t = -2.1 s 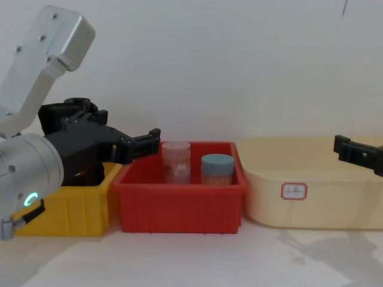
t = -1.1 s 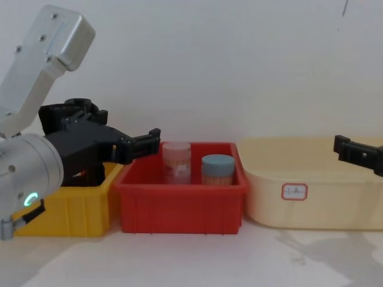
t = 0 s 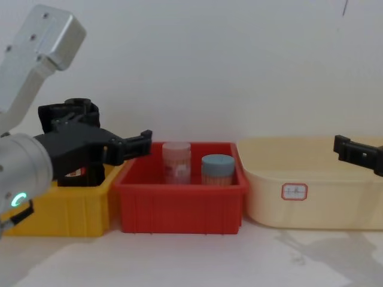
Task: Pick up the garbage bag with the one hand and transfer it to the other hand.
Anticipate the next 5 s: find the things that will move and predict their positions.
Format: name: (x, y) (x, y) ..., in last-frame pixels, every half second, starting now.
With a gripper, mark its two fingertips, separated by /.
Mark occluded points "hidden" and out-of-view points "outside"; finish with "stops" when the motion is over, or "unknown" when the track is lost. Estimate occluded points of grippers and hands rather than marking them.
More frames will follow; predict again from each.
black garbage bag roll: (69, 160) (69, 160) (69, 160) (69, 160) (69, 160) (69, 160) (68, 160) (68, 159) (69, 144) (75, 77) (105, 46)
robot's left gripper: (102, 117)/(152, 136) (59, 125)/(110, 141) (16, 130)/(69, 141) (20, 126)/(70, 135) (45, 122)/(92, 130) (47, 127)/(93, 136) (55, 130)/(96, 138) (65, 132)/(89, 136) (67, 118)/(87, 122) (71, 48)/(92, 51) (101, 13)/(120, 15)
robot's right gripper: (335, 136)/outside (335, 136)/outside (335, 136)/outside (335, 136)/outside (335, 136)/outside (335, 136)/outside (335, 136)/outside (335, 136)/outside (335, 136)/outside (332, 132)/outside (310, 106)/(357, 94)

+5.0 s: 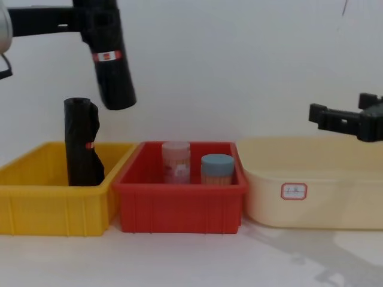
black garbage bag roll: (105, 46) (150, 46) (183, 51) (206, 51) (222, 51) (233, 52) (238, 54) (239, 54) (241, 53) (253, 57) (272, 65)
robot's left gripper: (101, 13)/(120, 15) (150, 12)/(167, 12) (185, 16)/(201, 16) (208, 15)/(223, 14) (227, 13)/(241, 12) (238, 15)/(252, 13) (243, 18)/(256, 14) (244, 18)/(257, 14) (244, 18)/(260, 14) (232, 21)/(260, 14) (196, 28)/(226, 22)
robot's right gripper: (310, 106)/(357, 94) (280, 82)/(318, 66) (254, 71)/(284, 58) (238, 74)/(266, 65) (225, 72)/(251, 64) (218, 73)/(245, 64) (216, 78)/(241, 70) (220, 78)/(234, 74) (220, 77)/(234, 74) (230, 68)/(246, 66) (251, 74)/(267, 72)

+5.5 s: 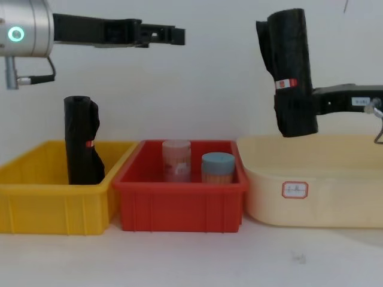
black garbage bag roll: (290, 74) (272, 159) (296, 171) (302, 174) stops
toothpick jar with blue lid: (217, 179) (217, 179) (217, 179) (217, 179) (217, 179) (217, 179) (217, 179) (217, 179) (217, 177) (220, 158) (224, 127)
robot's left gripper: (153, 39)/(187, 36) (113, 54)/(152, 54) (88, 64)/(130, 64) (81, 67)/(123, 67) (78, 68)/(121, 68) stops
robot's right gripper: (273, 96)/(289, 91) (280, 106)/(306, 96) (281, 110)/(311, 97) (261, 116)/(288, 102) (218, 127)/(242, 109) (201, 141)/(225, 122) (197, 154)/(221, 134) (192, 161)/(216, 140) (199, 169)/(221, 149) (204, 167)/(219, 152) (200, 135)/(217, 124)

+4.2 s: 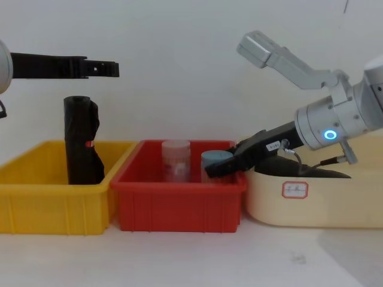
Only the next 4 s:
toothpick jar with blue lid: (217, 176) (222, 145) (226, 115) (253, 83) (288, 76) (281, 138) (266, 178) stops
robot's left gripper: (78, 68)/(120, 69) (78, 68)/(120, 69) (78, 68)/(120, 69) (78, 68)/(120, 69) (78, 68)/(120, 69) (78, 68)/(120, 69) (82, 68)/(125, 69) (113, 72)/(154, 74) (129, 76)/(169, 77)
robot's right gripper: (203, 170)/(220, 153) (202, 160)/(217, 146) (205, 113)/(223, 104) (246, 59)/(267, 56) (282, 54)/(304, 51) (292, 75)/(321, 66) (288, 75)/(323, 63) (262, 73)/(302, 60) (250, 70)/(292, 58)

